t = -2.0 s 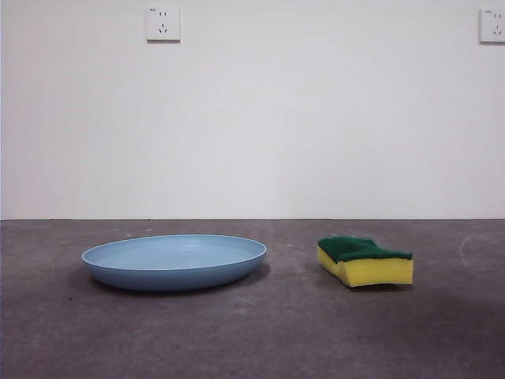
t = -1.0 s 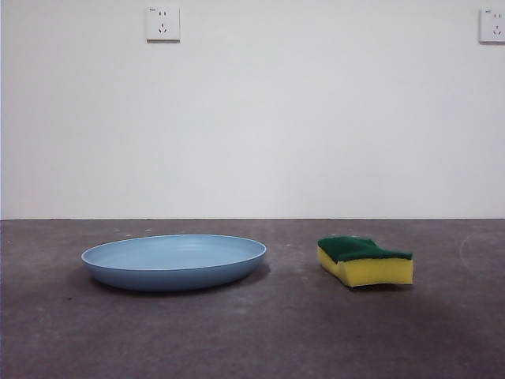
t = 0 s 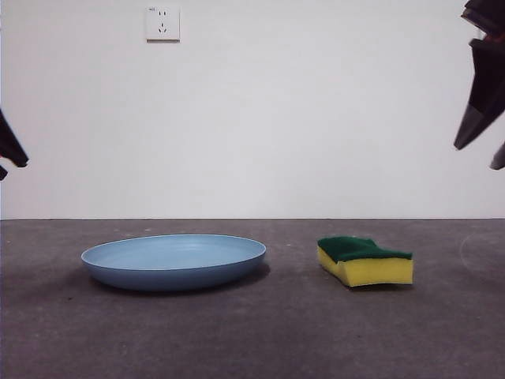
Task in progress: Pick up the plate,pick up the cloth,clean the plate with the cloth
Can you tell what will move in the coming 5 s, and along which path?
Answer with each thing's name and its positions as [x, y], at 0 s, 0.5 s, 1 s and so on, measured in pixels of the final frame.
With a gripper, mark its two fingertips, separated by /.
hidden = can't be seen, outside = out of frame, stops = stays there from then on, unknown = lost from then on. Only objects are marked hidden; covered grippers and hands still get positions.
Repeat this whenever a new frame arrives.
blue plate: [174, 261] [174, 261] [174, 261] [180, 257] [167, 174] [144, 143] [136, 141] [150, 171] [226, 193] [244, 206] [252, 198]
yellow and green sponge: [365, 262] [365, 262] [365, 262] [365, 262] [365, 262] [365, 262] [362, 264] [349, 194] [270, 177] [300, 209] [293, 188]
left gripper: [25, 164]/[5, 176] [82, 181]/[35, 206] [114, 254]/[69, 269] [114, 255]/[104, 255] [105, 158]/[95, 156] [84, 122]/[74, 119] [77, 118]/[68, 115] [92, 145]/[83, 143] [159, 166]/[150, 163] [177, 174]/[169, 171] [181, 172]/[172, 169]
right gripper: [457, 148]/[492, 167] [433, 137]/[493, 171] [438, 142]/[499, 177] [435, 141]/[495, 175] [388, 131]/[442, 154] [343, 232]/[382, 233] [352, 253]/[365, 254] [347, 184]/[357, 184] [267, 165]/[277, 166] [291, 198]/[301, 199] [288, 181]/[297, 181]

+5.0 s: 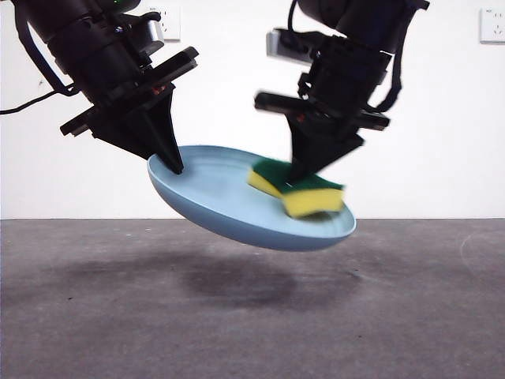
blue plate: [251, 198] [265, 189] [249, 186] [205, 223] [180, 255] [172, 265] stops
yellow and green sponge: [296, 188] [233, 188] [304, 176] [263, 121] [325, 109] [360, 206] [362, 254] [373, 262] stops
left gripper: [180, 172]/[171, 169] [194, 161]/[185, 160] [179, 167]/[170, 164] [147, 190]/[137, 186] [132, 228]/[99, 227] [143, 115]/[97, 127] [139, 71]/[90, 88] [132, 75]/[86, 92] [117, 61]/[114, 62] [61, 38]/[59, 40] [52, 64]/[49, 68]
right gripper: [290, 181]/[299, 182] [229, 175]/[238, 177] [298, 168]/[308, 169] [263, 114]/[271, 115] [322, 100]/[331, 101] [355, 194]/[364, 195] [346, 252]/[400, 255] [344, 173]/[400, 178] [403, 20]/[408, 23] [461, 54]/[465, 59] [458, 54]/[462, 59]

